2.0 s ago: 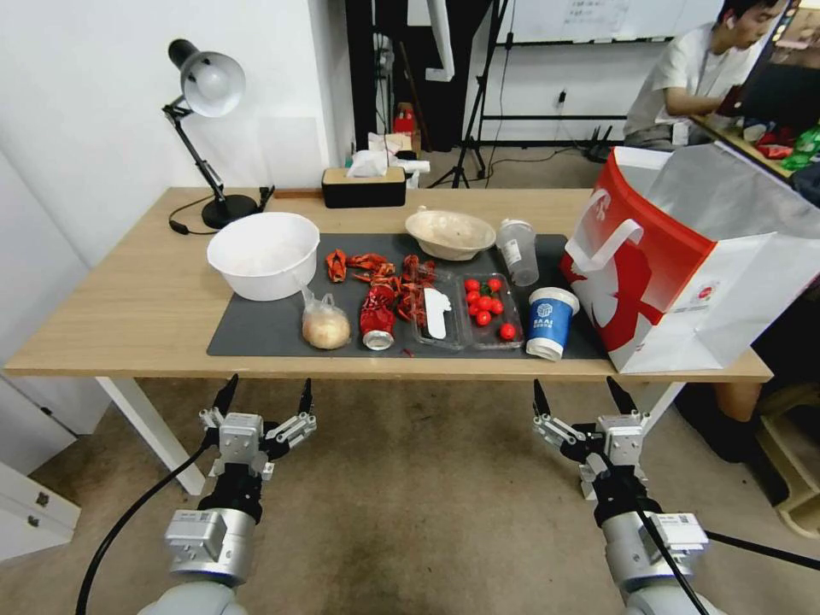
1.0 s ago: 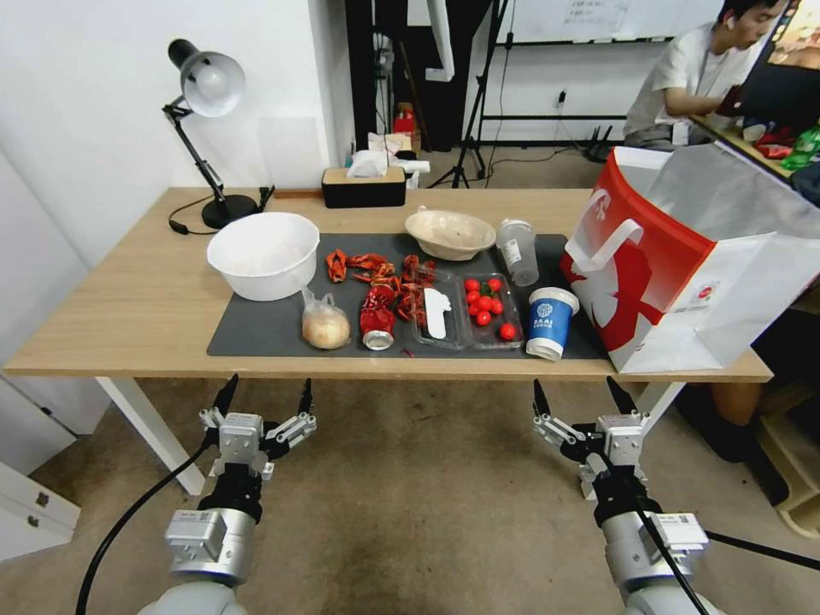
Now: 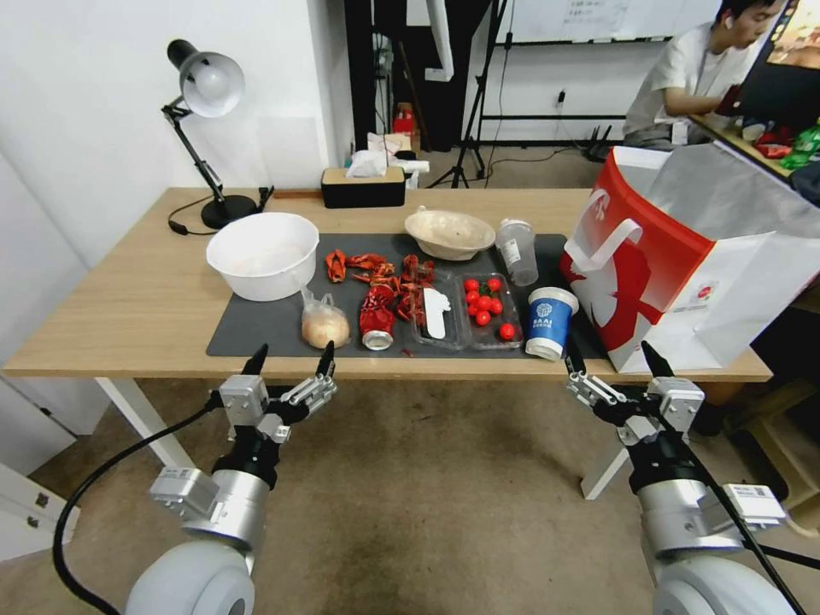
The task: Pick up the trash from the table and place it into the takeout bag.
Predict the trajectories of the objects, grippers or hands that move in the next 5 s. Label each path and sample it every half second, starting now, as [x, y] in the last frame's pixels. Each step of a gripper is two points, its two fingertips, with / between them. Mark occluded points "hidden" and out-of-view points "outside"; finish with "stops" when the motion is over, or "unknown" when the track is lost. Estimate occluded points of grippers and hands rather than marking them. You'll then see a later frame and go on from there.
blue paper cup: [550, 323] [550, 322] [551, 322] [551, 322] [552, 321] [552, 314] [548, 297] [602, 209] [739, 142] [771, 157] [766, 172]
robot's right gripper: [643, 340]/[572, 335] [633, 336]/[568, 326] [594, 332]/[540, 317] [589, 333]/[536, 317] [572, 332]/[533, 320] [562, 328]/[546, 323] [553, 307]/[547, 305] [578, 234]/[572, 232] [737, 145]/[731, 141] [767, 171]/[760, 167] [766, 191]/[748, 182]

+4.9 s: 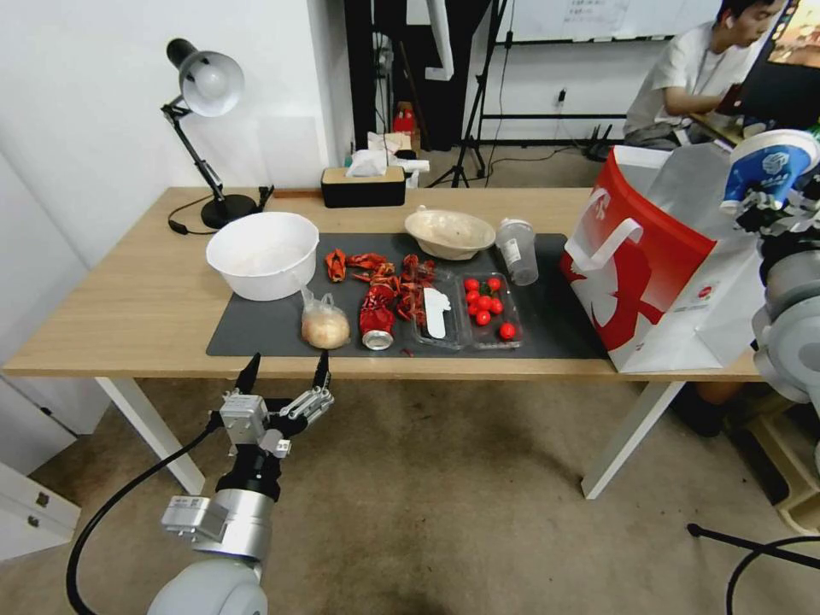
robot's right gripper: [763, 188]/[752, 183] [782, 197]/[734, 175] [799, 120]/[739, 87] [720, 162]/[652, 160] [666, 292]/[596, 298] [641, 356]/[576, 360] [624, 383]/[563, 384] [614, 395]/[554, 395] [618, 386]/[556, 386] [637, 322]/[572, 319] [630, 271]/[572, 263]

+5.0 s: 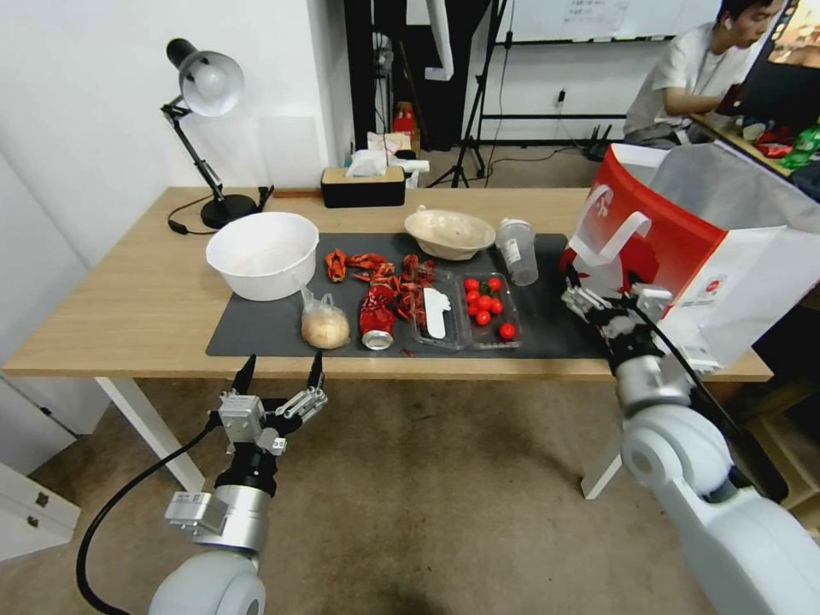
robot's right gripper: [630, 271]/[572, 263] [602, 263]/[549, 252] [576, 259]/[527, 248] [558, 252]/[509, 243] [552, 249]/[504, 242] [543, 252]/[496, 245] [535, 254]/[488, 249] [541, 251]/[494, 246] [546, 254]/[500, 249] [542, 257]/[496, 252] [543, 261]/[498, 256]

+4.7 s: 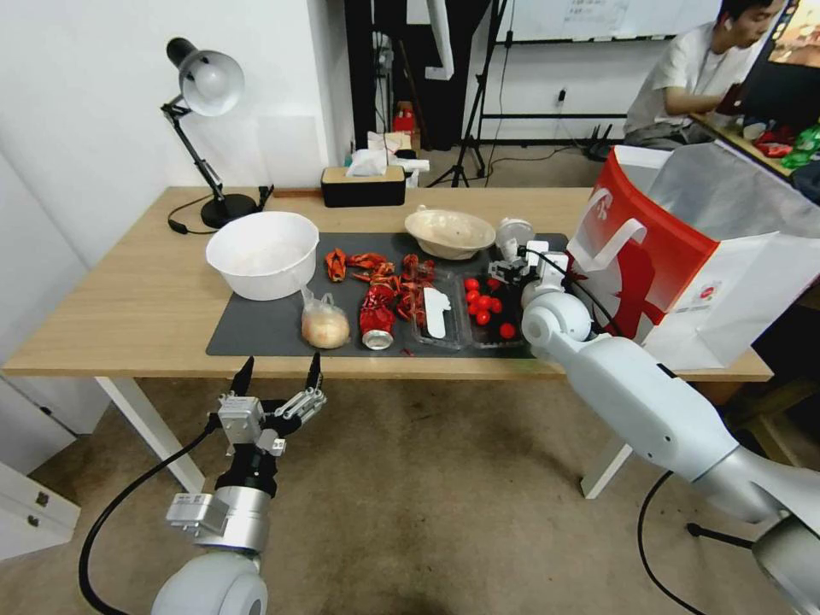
clear plastic cup: [518, 251] [517, 251] [517, 250] [516, 250] [514, 250] [517, 251] [530, 244] [538, 227] [528, 192] [564, 137] [611, 78]
clear clamshell box of cherry tomatoes: [466, 310] [469, 312] [471, 313] [475, 310] [480, 301] [491, 304] [475, 309] stops
robot's right gripper: [542, 259]/[496, 254] [544, 263]/[498, 258] [539, 266]/[495, 261] [529, 265]/[493, 262] [524, 265]/[503, 263] [529, 266]/[508, 264] [543, 260]/[521, 258] [554, 250]/[531, 247] [542, 214]/[518, 212] [525, 144]/[502, 139] [583, 83]/[558, 72]

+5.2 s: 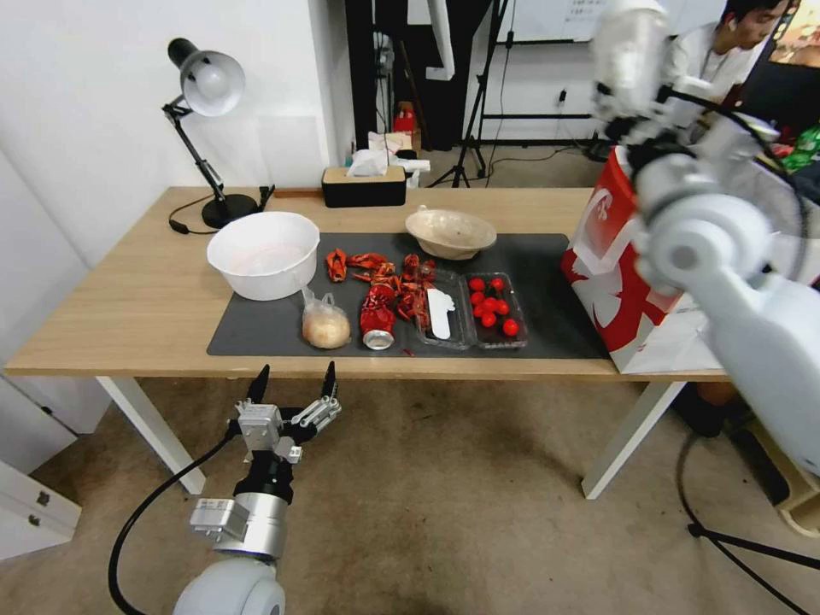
robot's left gripper: [272, 366]/[333, 363] [285, 367]/[347, 366] [286, 369]/[347, 368] [287, 369]/[349, 368] [286, 369]/[348, 369] [278, 369]/[341, 367] stops
robot's right gripper: [647, 102]/[619, 92] [744, 163]/[710, 153] [753, 188]/[698, 172] [751, 135]/[690, 107] [702, 123]/[642, 114] [652, 193]/[581, 211] [646, 303]/[572, 318] [646, 350]/[575, 360] [652, 371]/[585, 374] [651, 372]/[585, 374] [641, 336]/[576, 336]

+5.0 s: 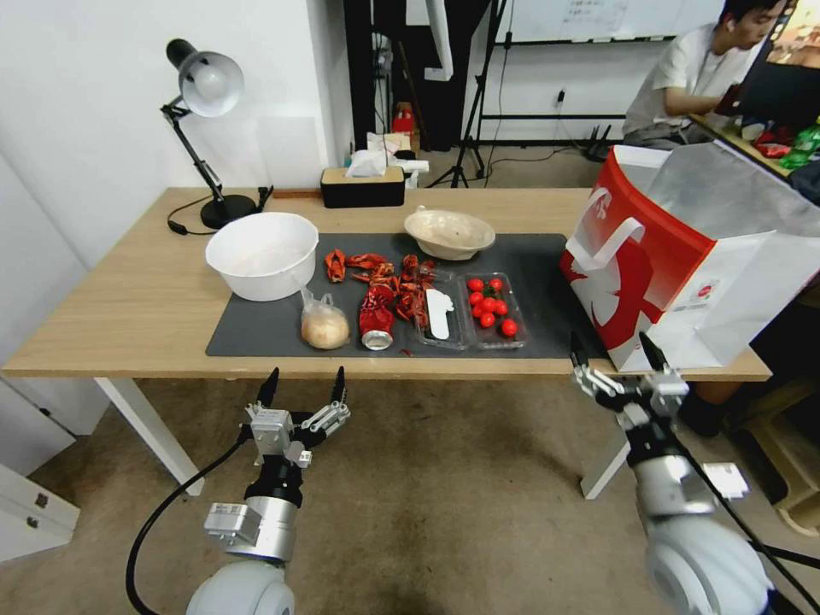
beige paper bowl: [450, 234] [450, 234] [450, 234] [450, 234] [450, 234] [450, 234] [447, 232] [445, 231] [445, 231] [441, 231] [443, 210]
robot's left gripper: [279, 369]/[341, 368] [276, 371]/[338, 369] [272, 373]/[334, 370] [268, 374]/[331, 371] [263, 376]/[327, 372] [262, 374]/[326, 371] [259, 374]/[323, 371] [262, 375]/[326, 372] [262, 378]/[326, 375] [262, 381]/[326, 378] [266, 381]/[331, 380]
robot's right gripper: [641, 336]/[576, 336] [592, 295]/[537, 291] [543, 277]/[496, 264] [515, 260]/[472, 241] [508, 260]/[469, 237] [500, 250]/[462, 227] [479, 244]/[444, 224] [486, 253]/[452, 232] [477, 250]/[447, 232] [470, 249]/[462, 244] [483, 237]/[483, 236]

